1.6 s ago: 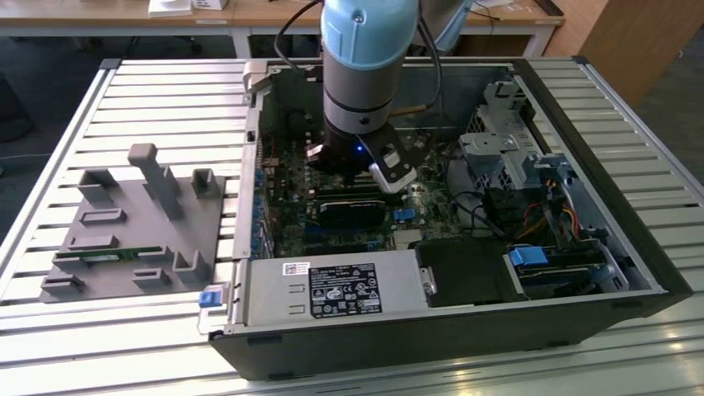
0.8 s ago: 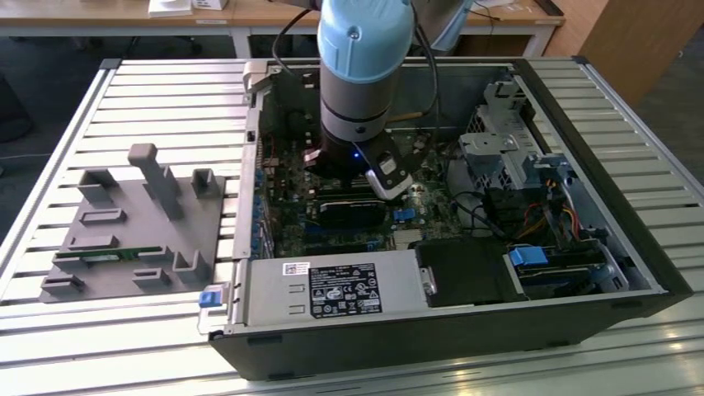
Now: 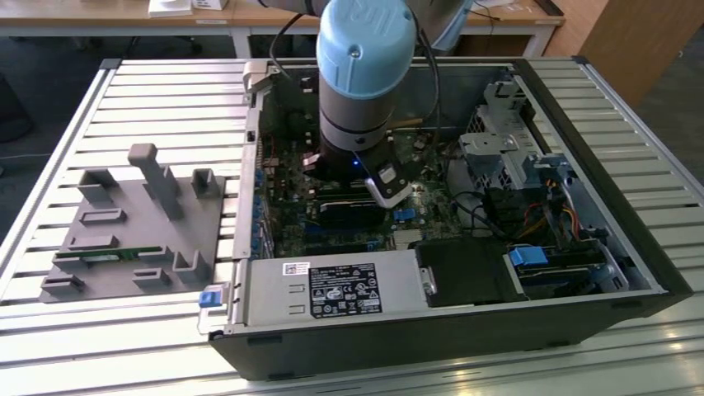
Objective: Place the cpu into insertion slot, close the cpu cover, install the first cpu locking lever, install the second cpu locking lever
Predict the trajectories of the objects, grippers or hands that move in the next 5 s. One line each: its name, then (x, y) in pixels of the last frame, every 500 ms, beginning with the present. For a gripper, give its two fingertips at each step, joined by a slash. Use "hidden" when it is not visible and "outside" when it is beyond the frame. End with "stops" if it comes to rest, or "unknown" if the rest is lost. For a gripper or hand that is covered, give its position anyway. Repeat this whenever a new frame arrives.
gripper: (345, 189)/(344, 189) (343, 190)/(341, 190) (341, 190)/(340, 191) (341, 190)/(339, 190) (340, 189)/(339, 189) (339, 187)/(337, 188) (338, 186)/(336, 186) (336, 186)/(335, 186) (336, 183)/(335, 183) (336, 180)/(335, 180) (336, 176)/(335, 177)

